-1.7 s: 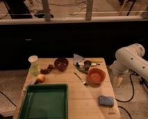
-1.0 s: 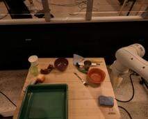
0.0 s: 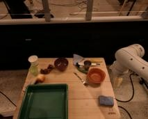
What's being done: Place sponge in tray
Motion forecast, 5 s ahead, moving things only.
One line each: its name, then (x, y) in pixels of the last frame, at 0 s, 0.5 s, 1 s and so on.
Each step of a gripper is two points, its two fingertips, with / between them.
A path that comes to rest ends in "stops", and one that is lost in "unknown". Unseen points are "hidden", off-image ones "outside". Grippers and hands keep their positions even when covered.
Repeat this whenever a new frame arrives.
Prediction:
robot's right gripper: (116, 86)/(111, 69) (117, 90)/(110, 73) (118, 94)/(109, 77) (118, 97)/(109, 80) (119, 102)/(109, 84) (118, 105)/(108, 87) (117, 106)/(107, 89) (117, 108)/(106, 91) (116, 108)/(105, 91) stops

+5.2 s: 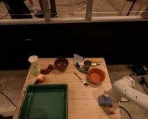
blue sponge: (106, 101) (106, 101) (106, 101) (106, 101) (106, 101) (106, 101) (106, 101) (106, 102) (107, 101) (107, 99) (107, 98)
robot's right gripper: (116, 108)/(105, 92) (116, 108)/(105, 92) (116, 109)/(105, 93) (116, 109)/(106, 93) (116, 109)/(106, 93) (115, 109)/(106, 94) (113, 106)/(107, 96) (112, 104)/(108, 98) (111, 101)/(110, 100) (112, 100)/(111, 98) (113, 98)/(112, 96)

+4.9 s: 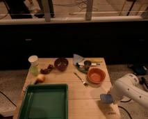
blue sponge: (108, 99) (106, 97) (105, 95) (103, 93) (100, 92) (97, 91) (96, 90) (93, 89) (90, 88) (88, 88) (84, 88)
robot's right gripper: (113, 98)/(112, 97) (111, 96)/(110, 94) (110, 94)/(109, 92) (108, 92)/(107, 91) (105, 91)/(104, 89) (102, 90)/(101, 88) (100, 88)/(98, 87) (98, 87)/(97, 85) (96, 86)/(95, 85) (93, 86)/(91, 85) (89, 86)/(88, 84)

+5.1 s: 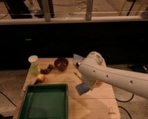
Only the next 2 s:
blue sponge: (83, 88) (80, 88) (76, 88) (73, 88) (69, 88)
robot's right gripper: (88, 85)/(87, 84) (84, 85)/(83, 84) (81, 85)/(79, 84) (77, 85)/(75, 84) (74, 84)/(72, 83)

